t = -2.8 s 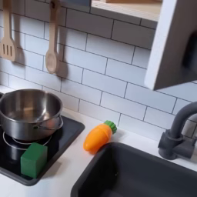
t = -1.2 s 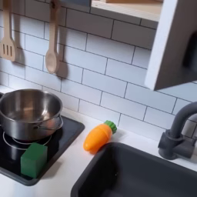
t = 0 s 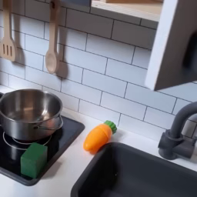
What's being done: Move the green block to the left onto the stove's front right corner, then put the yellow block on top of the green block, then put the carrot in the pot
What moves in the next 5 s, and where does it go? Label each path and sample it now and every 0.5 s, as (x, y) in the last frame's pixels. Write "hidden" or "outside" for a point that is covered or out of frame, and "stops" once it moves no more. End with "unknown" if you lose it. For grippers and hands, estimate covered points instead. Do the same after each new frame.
yellow pentagonal block: hidden hidden hidden hidden hidden hidden hidden (1, 131) (6, 135) (14, 139) (21, 140)
gripper: outside outside outside outside outside outside outside outside (6, 127) (15, 132) (22, 133)

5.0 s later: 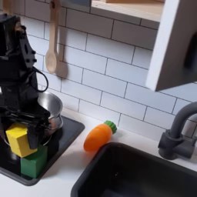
yellow pentagonal block: (21, 140) (21, 143) (21, 145) (24, 146) (27, 146) (30, 143) (31, 141) stops
gripper: (22, 133) (22, 137) (23, 139) (24, 140) (28, 140) (32, 138) (33, 135) (33, 135) (33, 136) (31, 138) (34, 124)

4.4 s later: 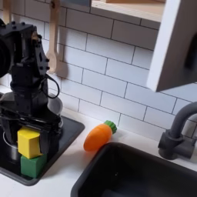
gripper: (31, 137) (34, 127) (30, 107) (19, 85) (9, 89) (5, 107) (5, 109) (8, 98) (15, 102) (24, 103) (28, 105)

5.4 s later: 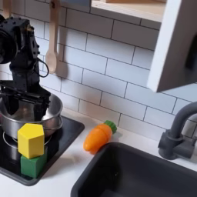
stainless steel pot: (31, 115) (31, 115) (31, 115) (22, 113) (14, 110) (9, 107) (9, 107) (9, 107) (11, 111) (14, 115) (15, 116)
gripper: (27, 109) (27, 108) (22, 106) (13, 102) (5, 97) outside outside (6, 105) (12, 108) (17, 113) (20, 113)

